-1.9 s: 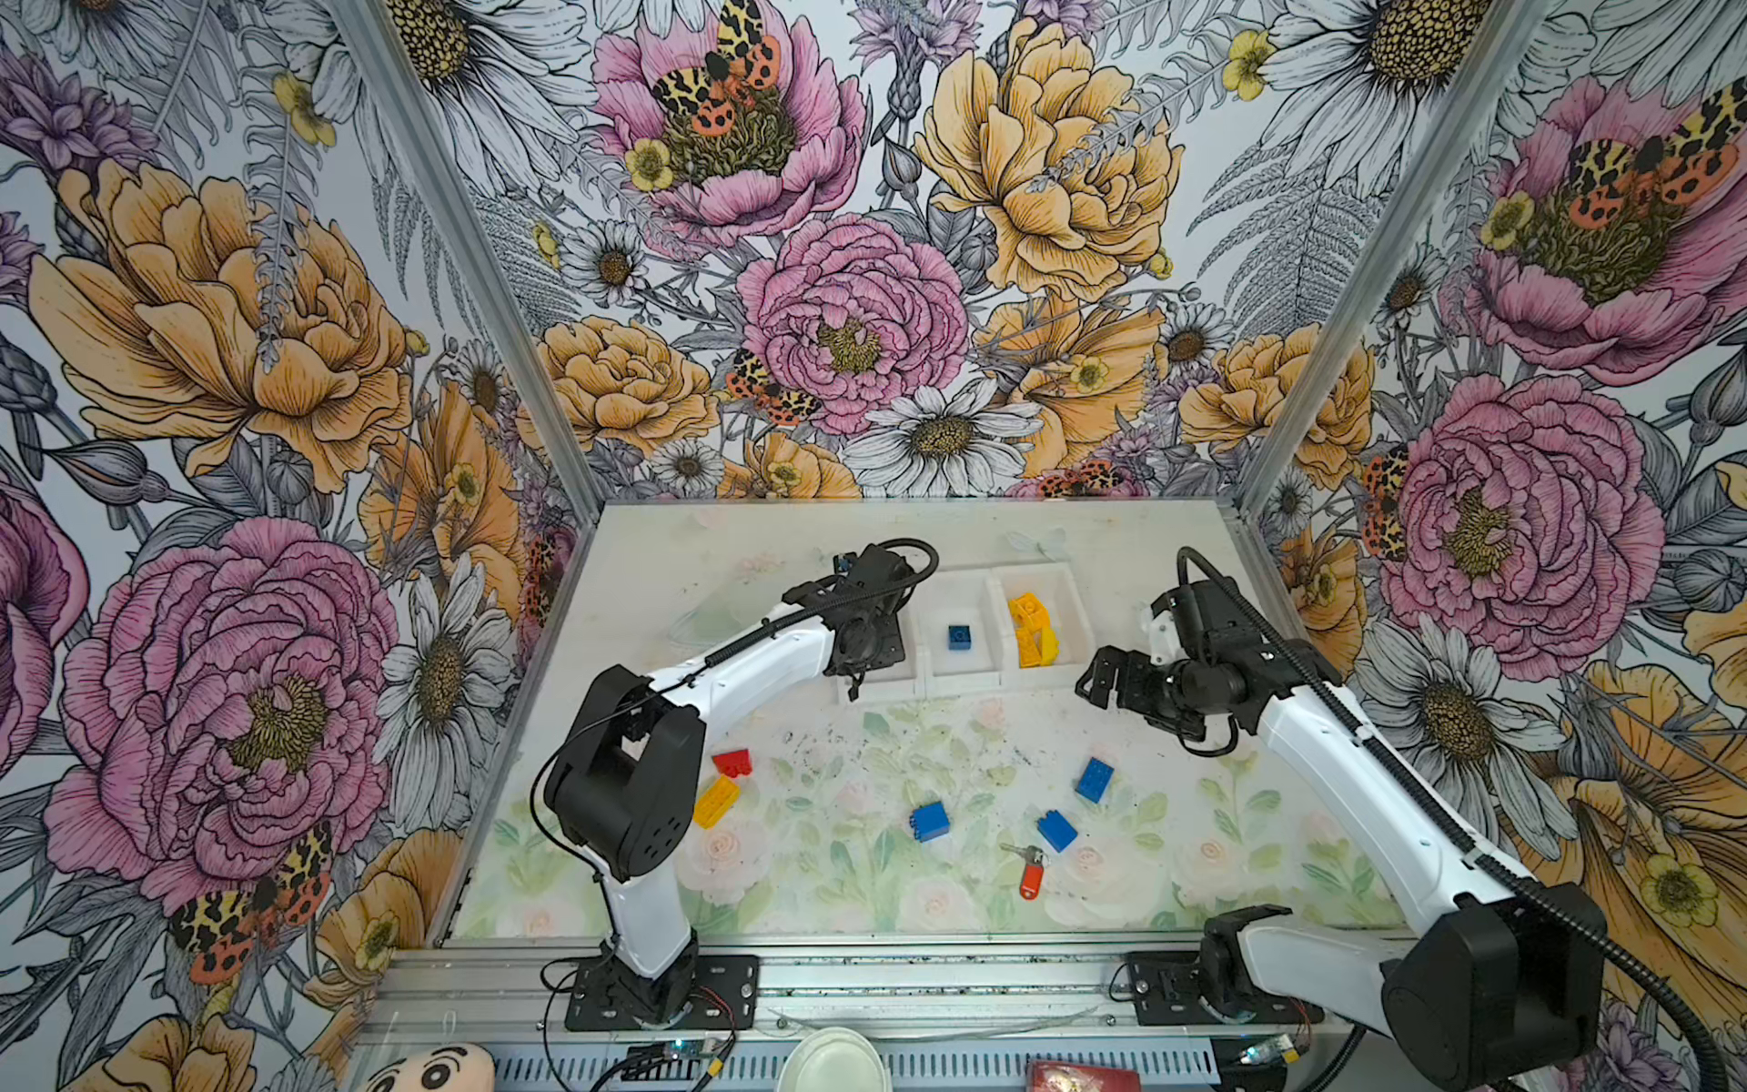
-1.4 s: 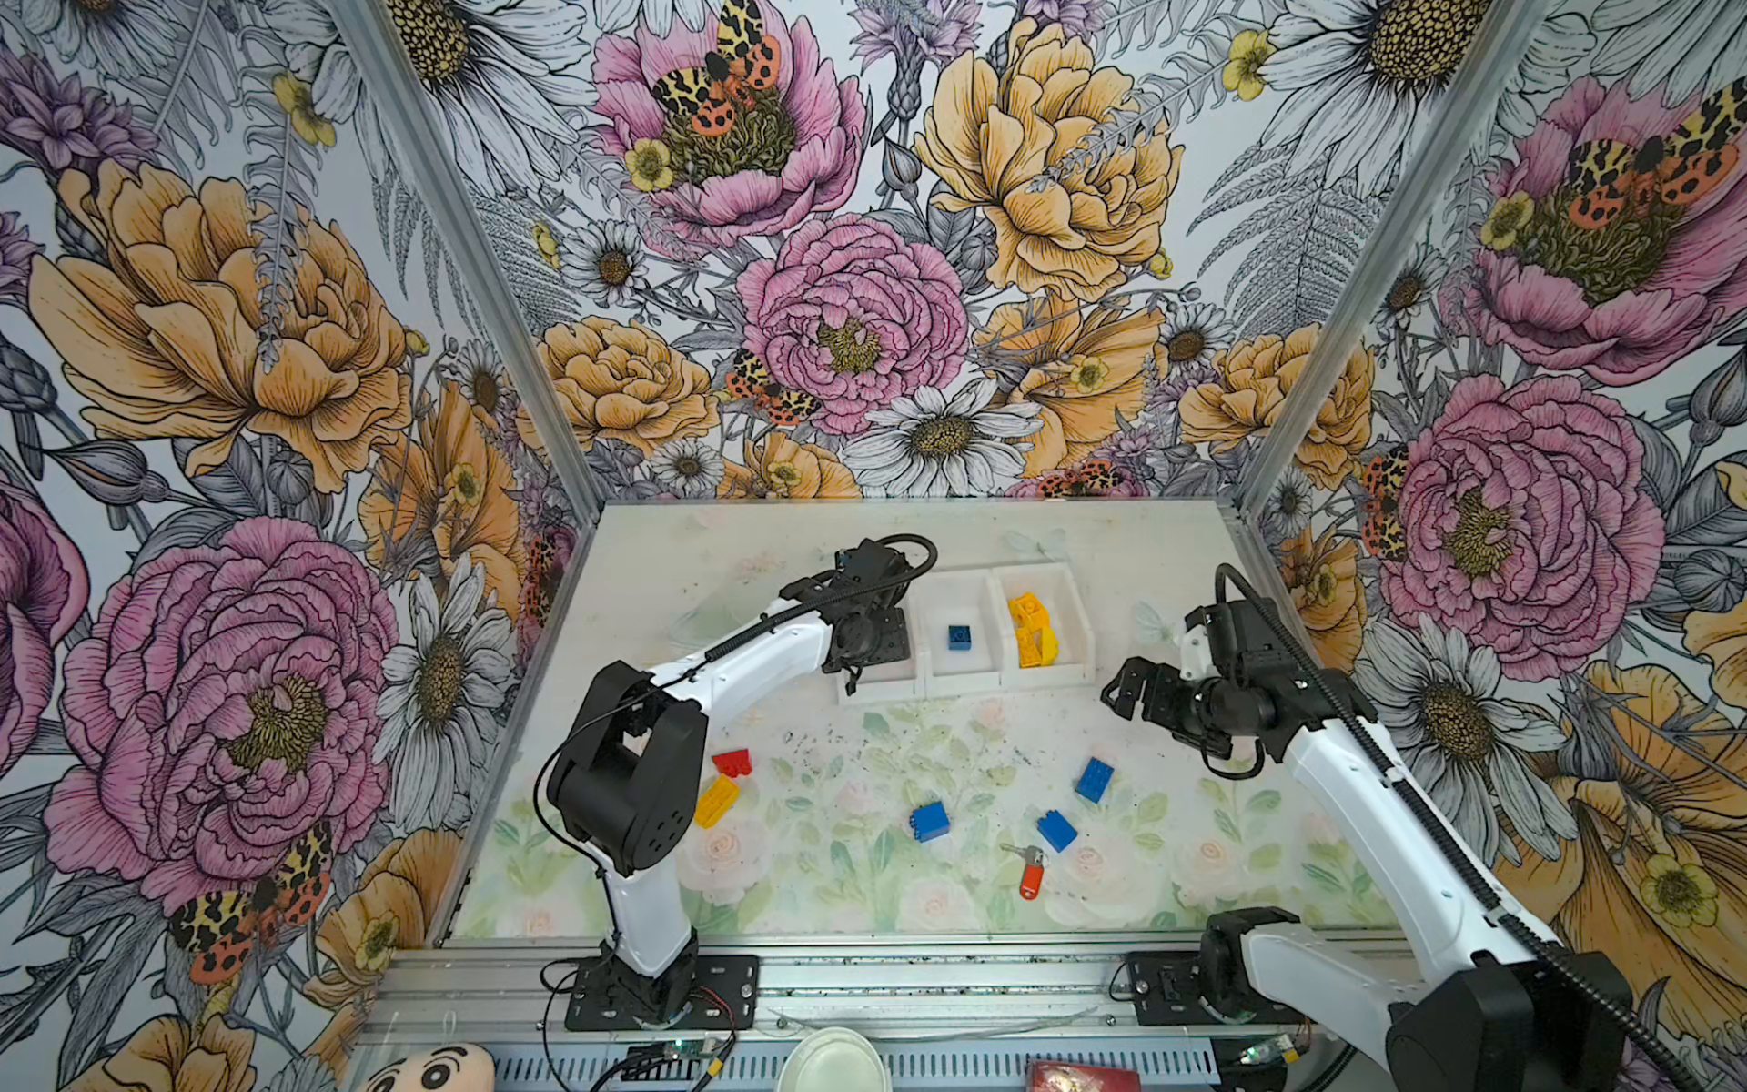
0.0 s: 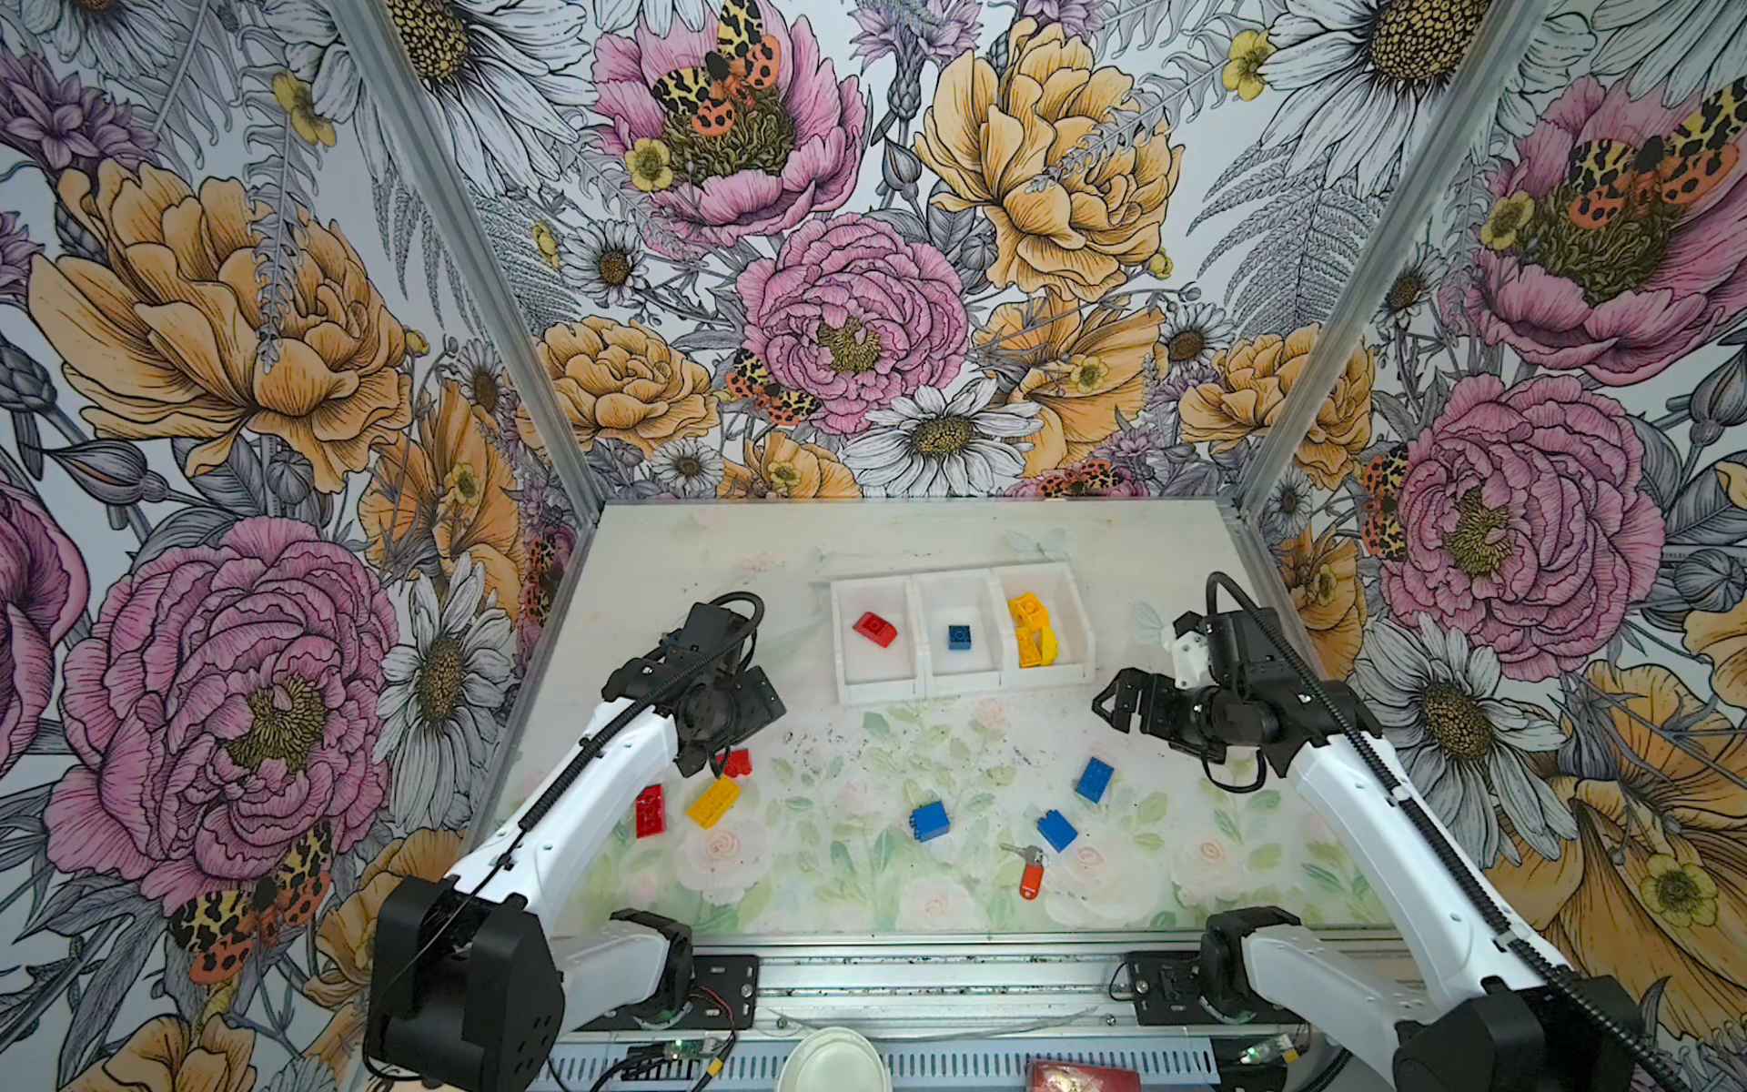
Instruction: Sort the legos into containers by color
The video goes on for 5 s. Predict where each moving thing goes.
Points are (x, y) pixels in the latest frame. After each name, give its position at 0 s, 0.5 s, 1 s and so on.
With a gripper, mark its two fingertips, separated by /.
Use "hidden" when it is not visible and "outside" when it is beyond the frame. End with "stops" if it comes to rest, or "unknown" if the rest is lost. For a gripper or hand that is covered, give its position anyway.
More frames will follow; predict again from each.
left gripper: (762, 680)/(783, 713) (741, 732)/(778, 719) (721, 784)/(773, 726) (727, 782)/(775, 726) (731, 781)/(774, 730) (734, 781)/(770, 739) (734, 781)/(764, 746) (728, 781)/(756, 749) (726, 779)/(753, 749) (734, 753)/(762, 727) (772, 698)/(799, 673)

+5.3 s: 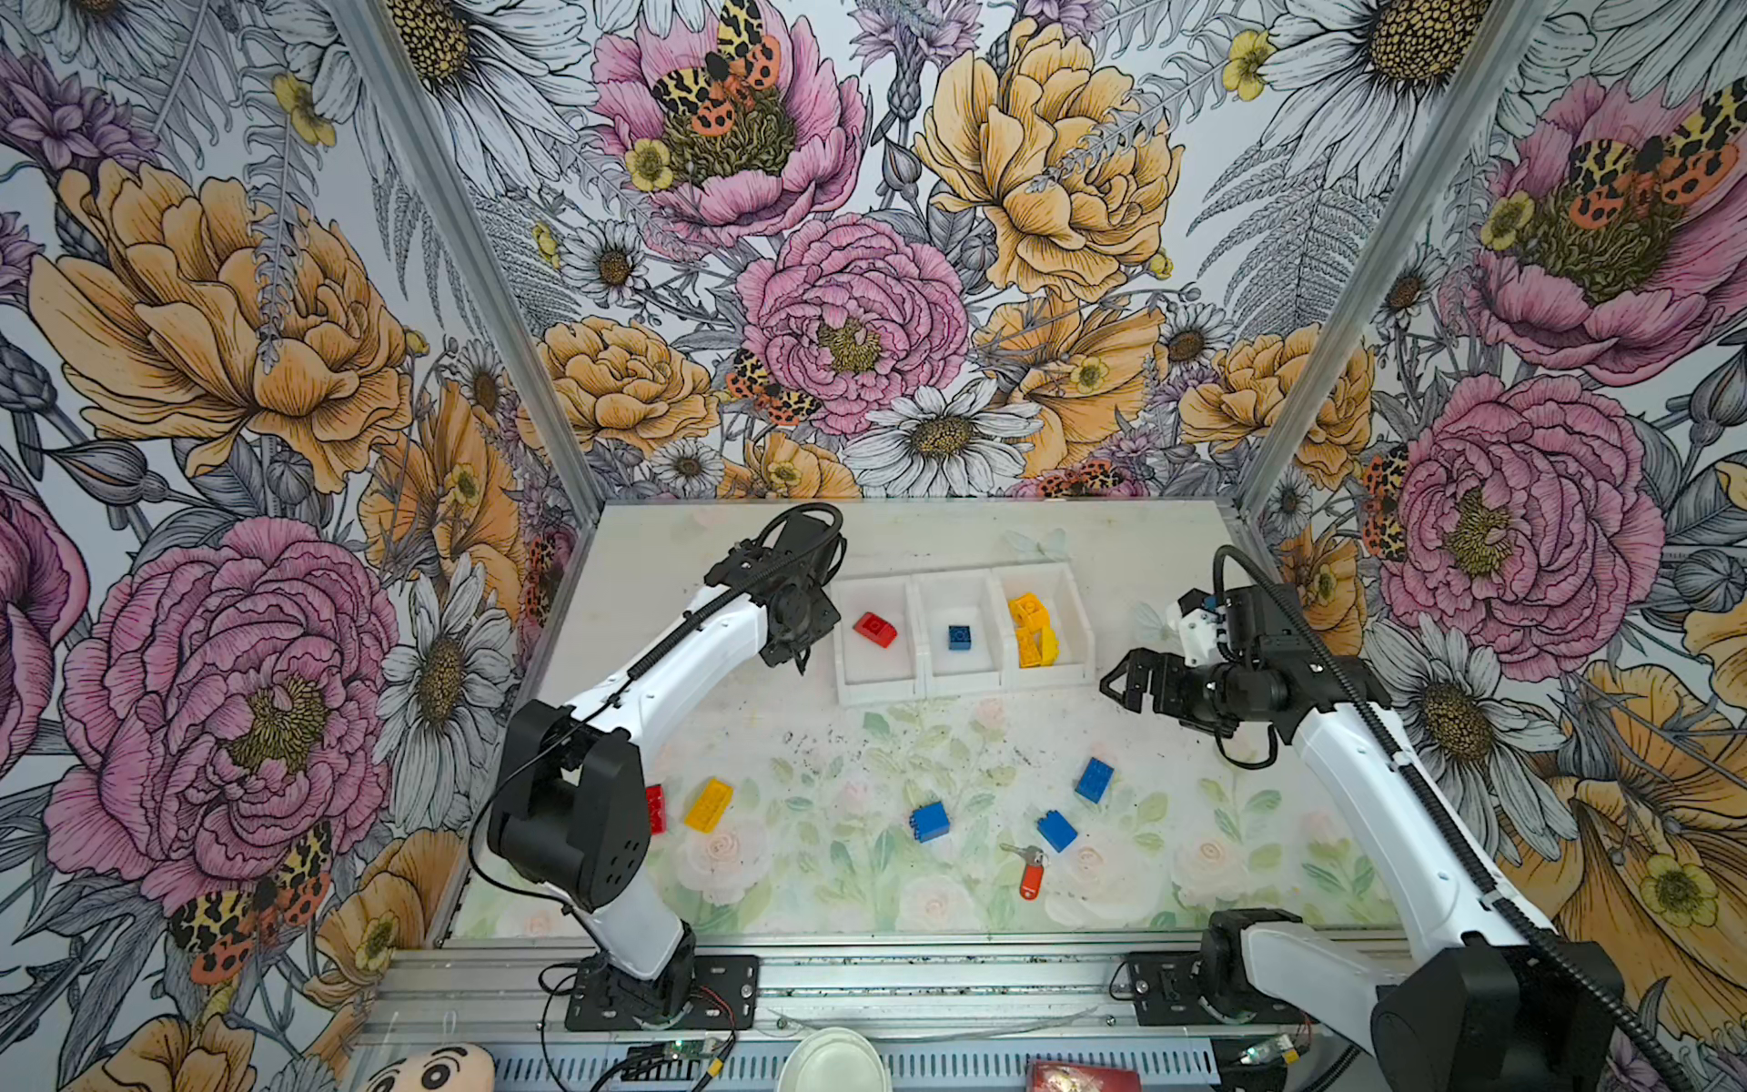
left gripper: (800, 663)/(827, 639) (863, 650)/(890, 631) (871, 650)/(898, 633) (887, 644)/(931, 625) (884, 647)/(920, 636) (876, 631)/(895, 661) (845, 644)/(864, 677) (823, 653)/(842, 690) (815, 656)/(834, 694) stops
right gripper: (1100, 685)/(1130, 710) (1100, 677)/(1130, 702) (1100, 674)/(1130, 699) (1089, 672)/(1119, 693) (1081, 702)/(1106, 721) (1075, 745)/(1100, 759) (1074, 764)/(1106, 776) (1071, 771)/(1108, 785) (1066, 761)/(1102, 778) (1043, 719)/(1071, 738) (1020, 677)/(1041, 698)

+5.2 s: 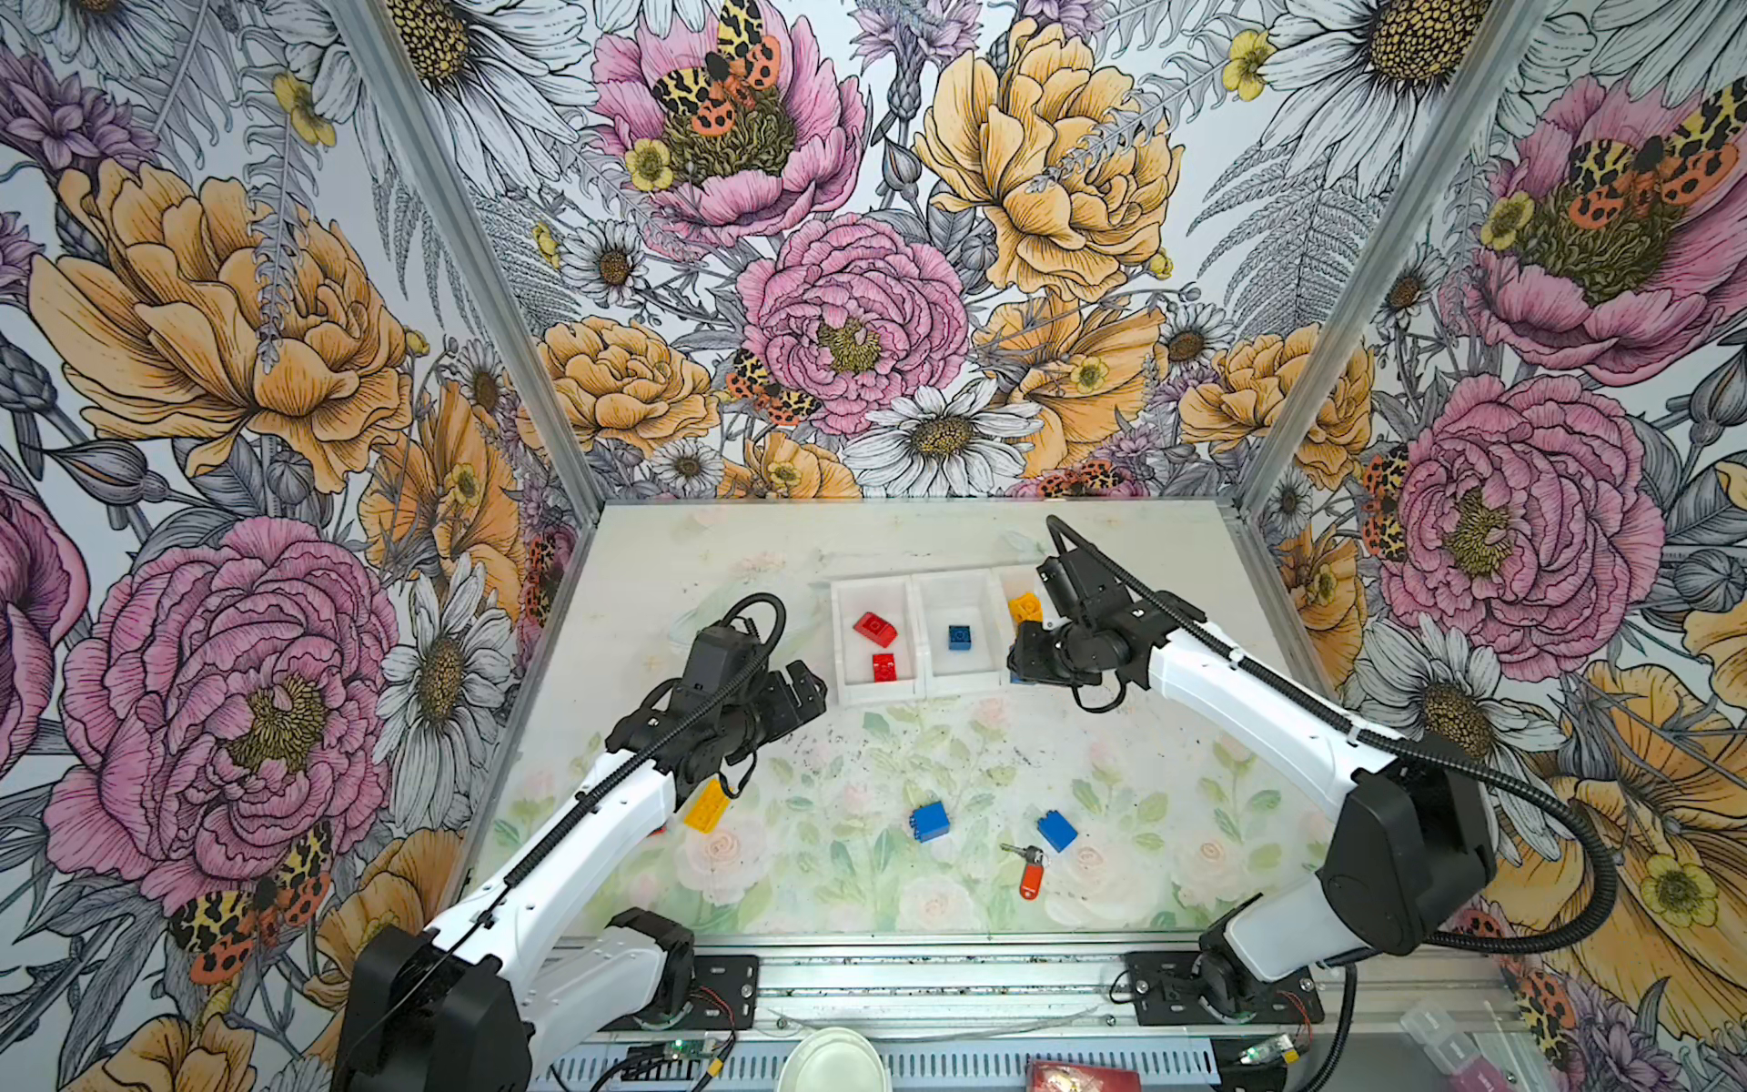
left gripper: (803, 666)/(824, 707) (803, 666)/(824, 707) (803, 666)/(824, 707) (807, 668)/(829, 709) (814, 671)/(833, 713) (821, 674)/(837, 717) (828, 678)/(844, 724) stops
right gripper: (1010, 658)/(1026, 680) (968, 626)/(984, 646) (950, 624)/(971, 645) (978, 656)/(997, 682) (1005, 716)/(1027, 740) (1029, 783)/(1055, 802) (1035, 806)/(1062, 826) (1040, 822)/(1062, 849) stops

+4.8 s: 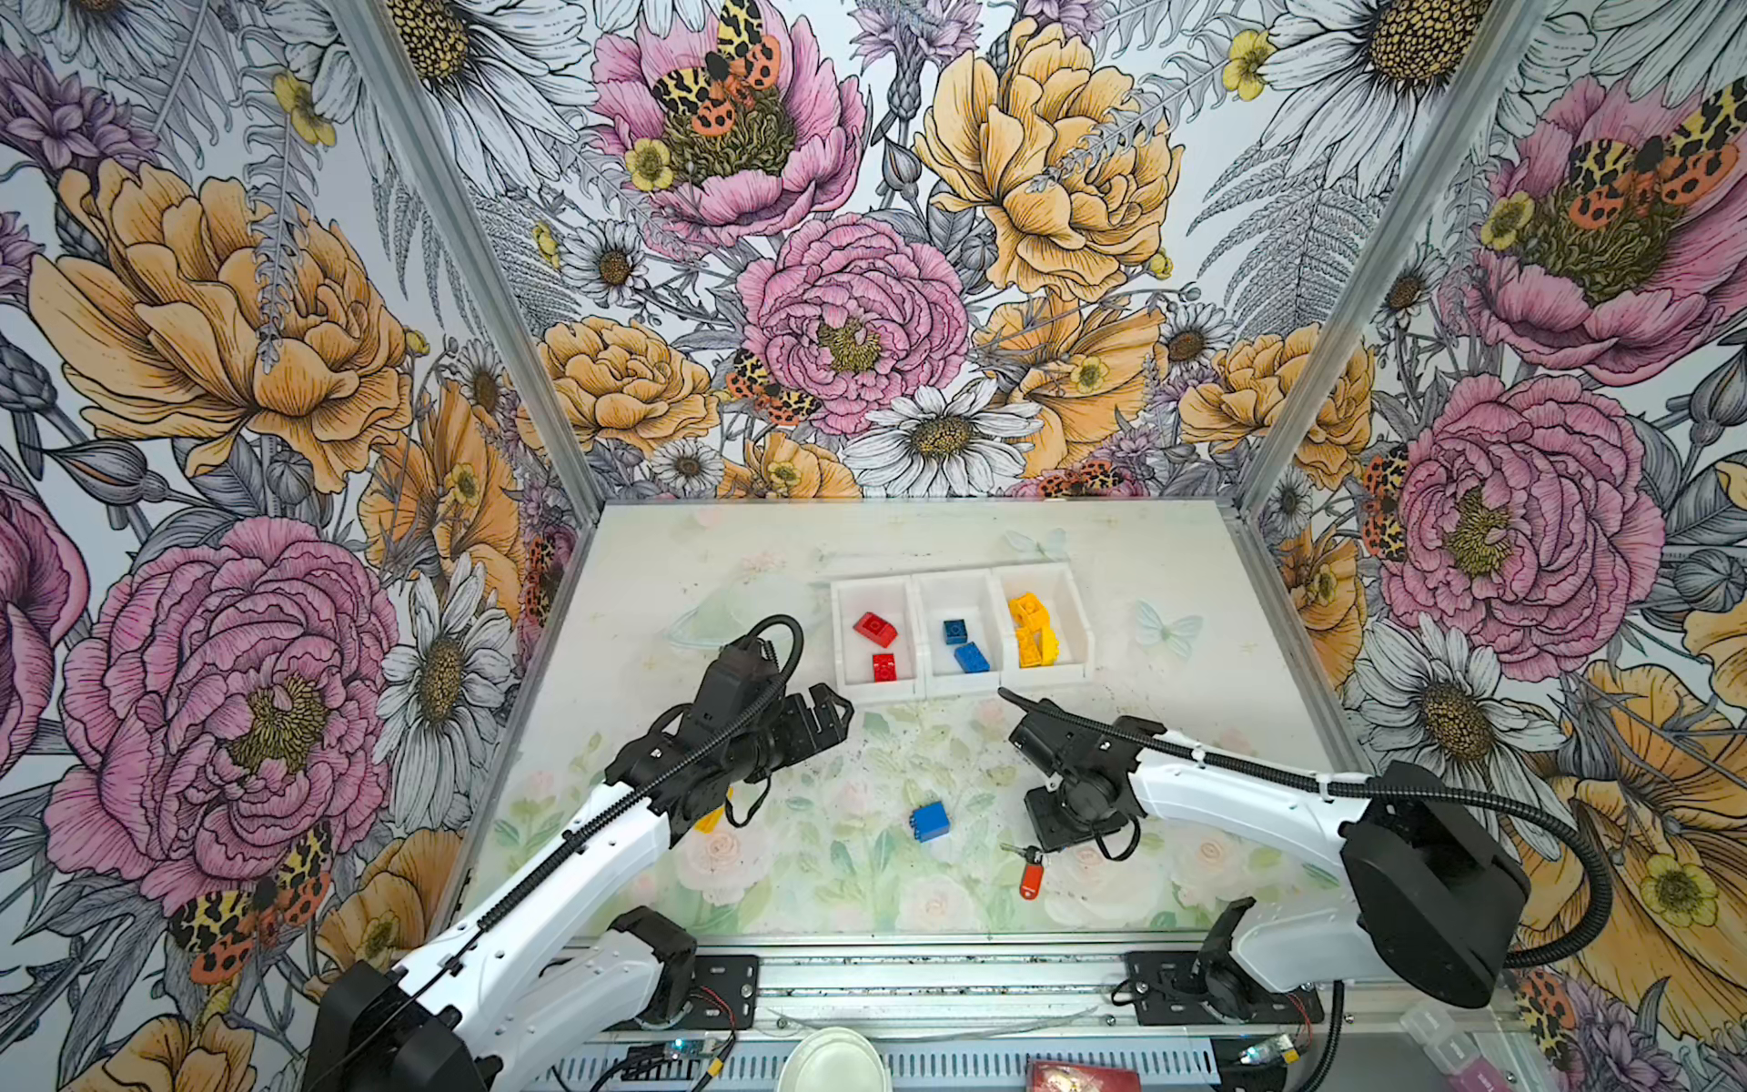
left gripper: (830, 688)/(846, 734) (830, 688)/(846, 734) (828, 688)/(845, 734) (828, 688)/(843, 734) (830, 688)/(844, 734) (830, 688)/(846, 734) (829, 688)/(845, 734) (821, 691)/(837, 736) (804, 698)/(820, 741) (783, 706)/(799, 746) (762, 715)/(778, 751)
right gripper: (1037, 822)/(1056, 846) (1037, 822)/(1056, 846) (1029, 794)/(1047, 818) (1007, 722)/(1024, 747) (976, 651)/(993, 674) (947, 612)/(963, 634) (941, 603)/(960, 627) (939, 602)/(959, 630) (946, 611)/(963, 641) (956, 621)/(972, 653) (965, 632)/(982, 664)

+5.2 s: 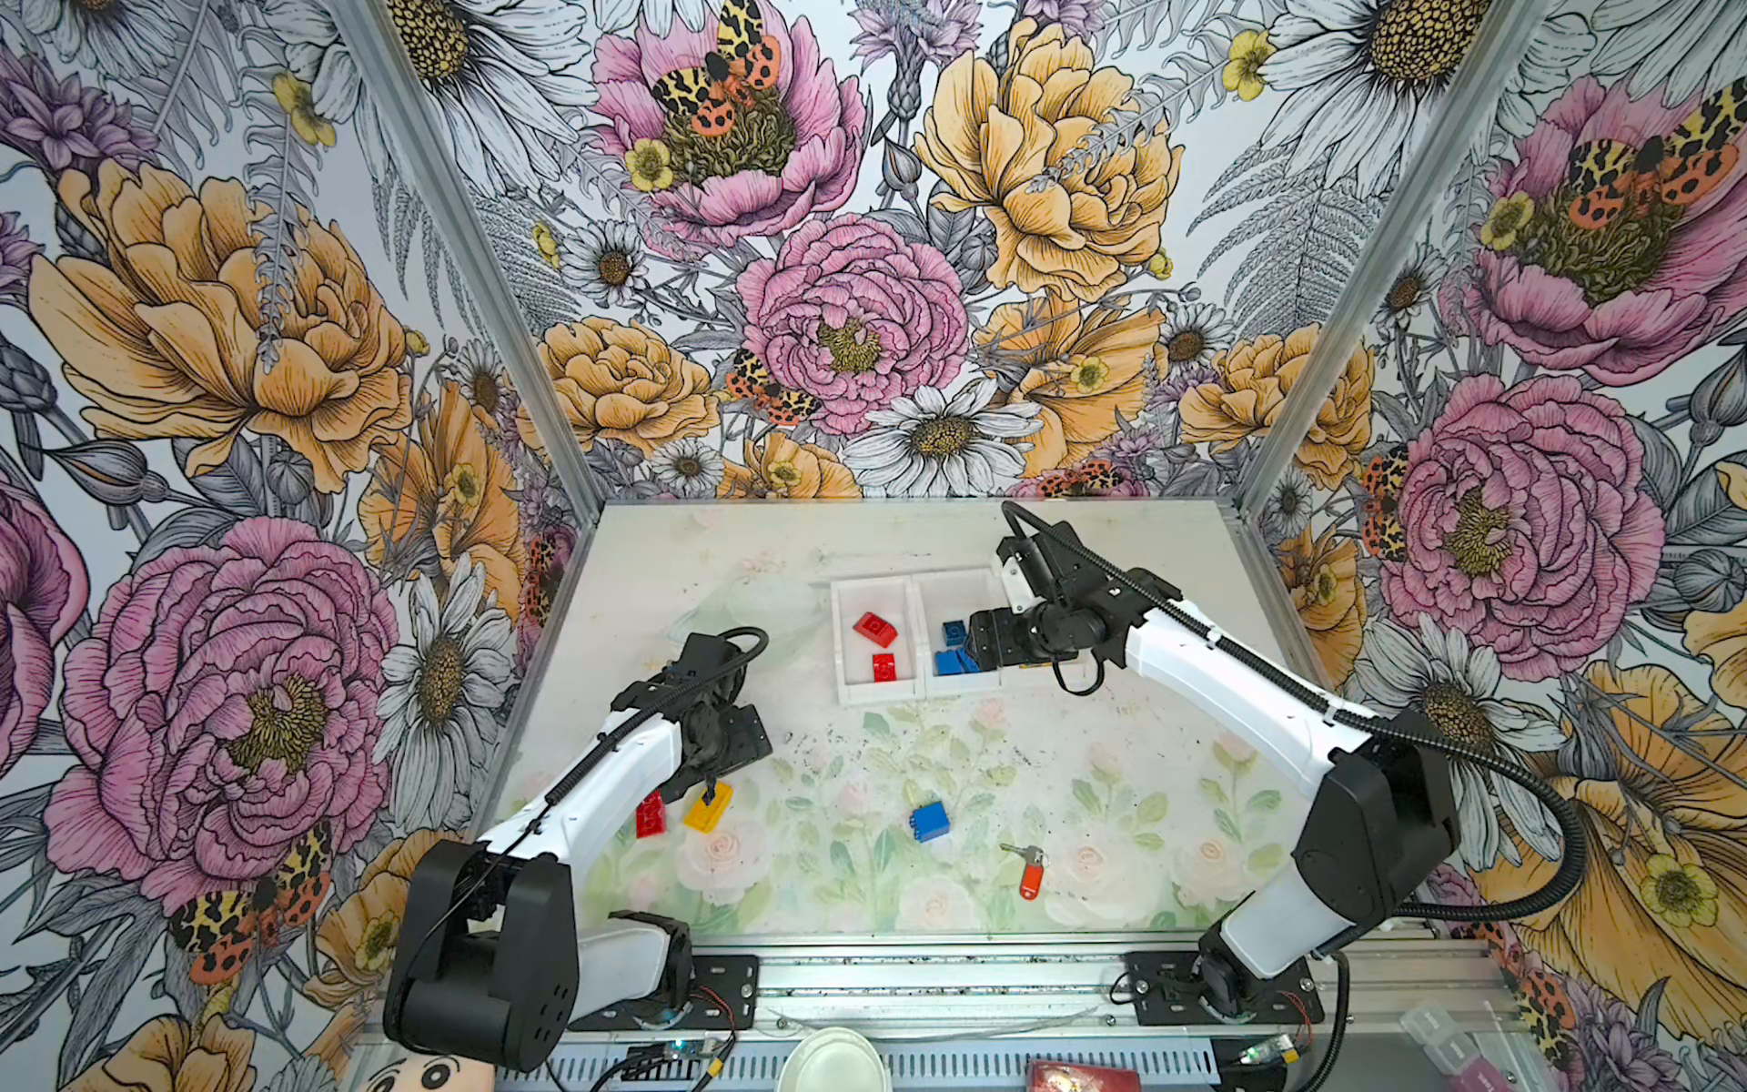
yellow lego brick: (707, 803) (707, 803) (710, 805) (717, 810) (727, 812) (732, 811) hidden hidden hidden hidden (1041, 637)
left gripper: (753, 718)/(770, 753) (747, 734)/(764, 769) (727, 781)/(763, 781) (712, 820)/(763, 788) (719, 821)/(758, 794) (741, 799)/(770, 778) (793, 745)/(821, 727) (866, 687)/(891, 672) (942, 646)/(965, 633) (1002, 634)/(1025, 619) (1038, 637)/(1063, 616)
right gripper: (969, 636)/(985, 669) (972, 648)/(987, 678) (974, 650)/(988, 680) (976, 653)/(990, 684) (979, 662)/(996, 695) (987, 675)/(1005, 706) (1005, 693)/(1024, 719) (1034, 705)/(1056, 729) (1059, 704)/(1085, 728) (1080, 704)/(1107, 730) (1094, 706)/(1122, 733)

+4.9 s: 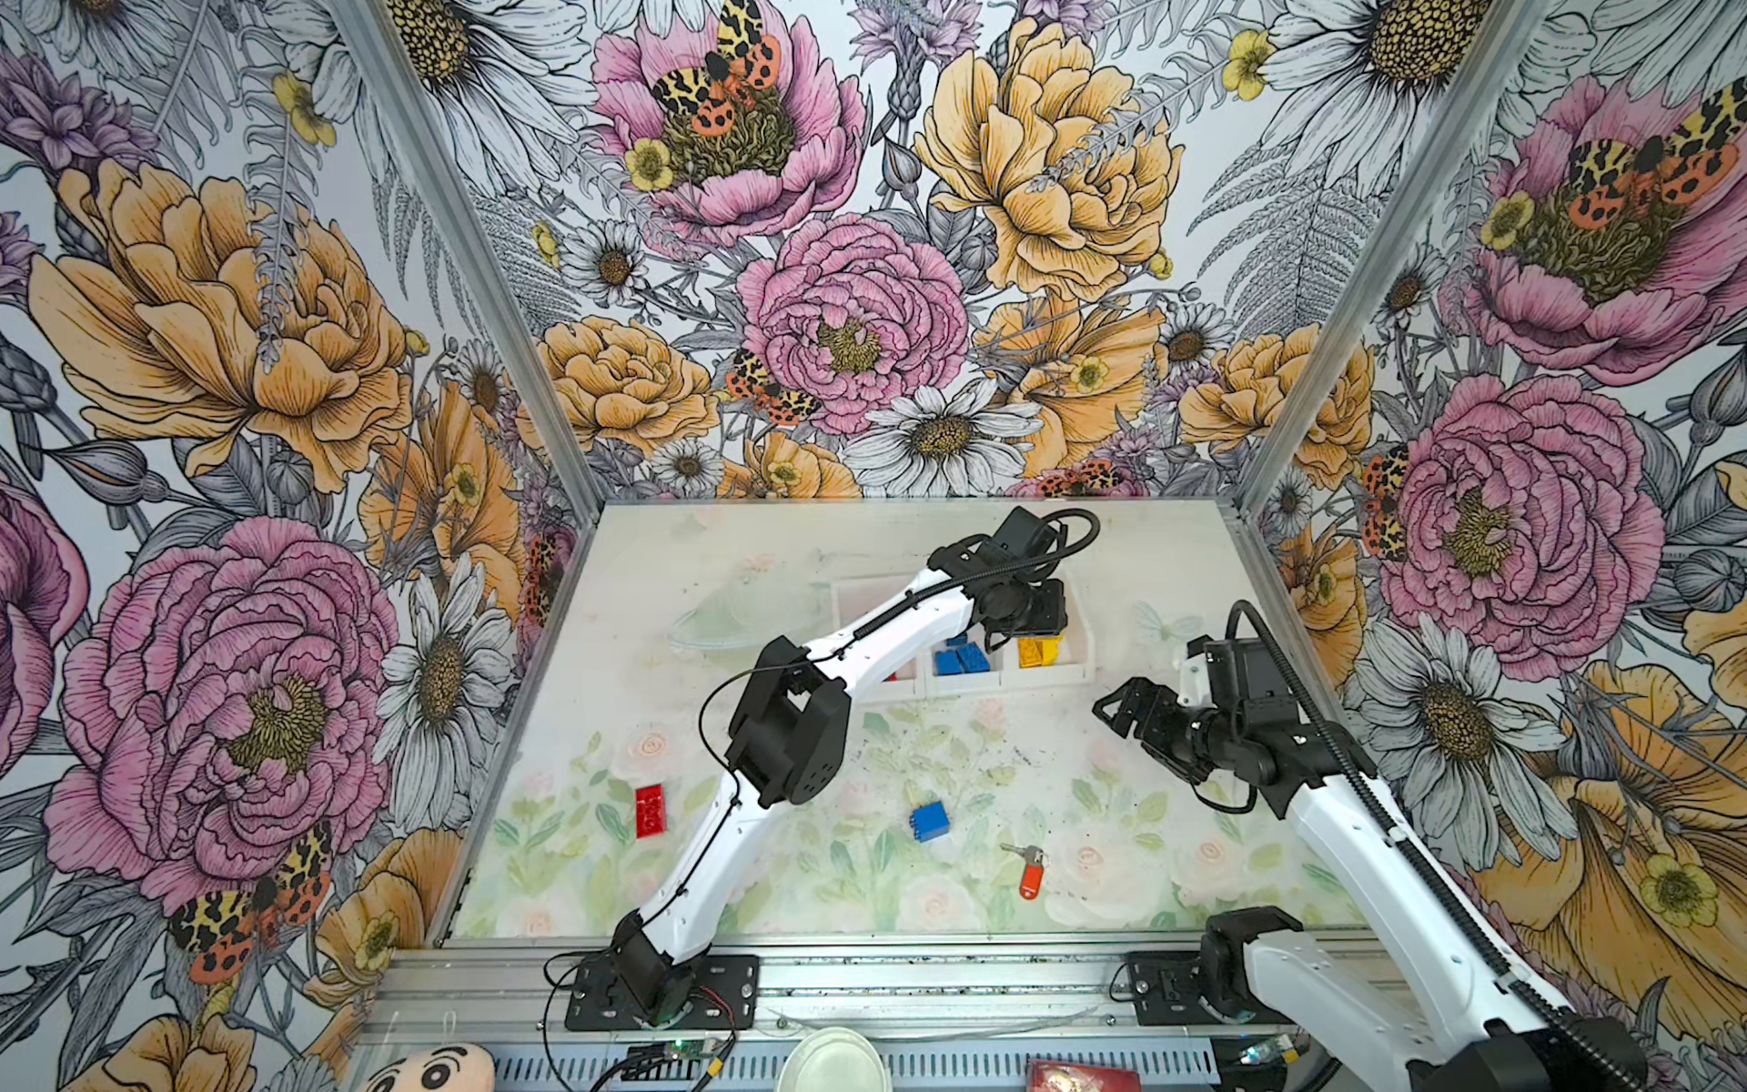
left gripper: (1037, 636)/(1062, 617) (1044, 640)/(1068, 608) (1018, 639)/(1026, 598) (902, 682)/(904, 641) (838, 714)/(827, 671) (807, 731)/(789, 691) (793, 729)/(771, 691) (780, 730)/(758, 693) (776, 735)/(755, 699) stops
right gripper: (1095, 707)/(1122, 734) (1090, 696)/(1120, 724) (1088, 697)/(1118, 722) (1073, 711)/(1103, 736) (1030, 736)/(1058, 760) (963, 766)/(1001, 785) (926, 800)/(966, 818) (912, 826)/(957, 839) stops

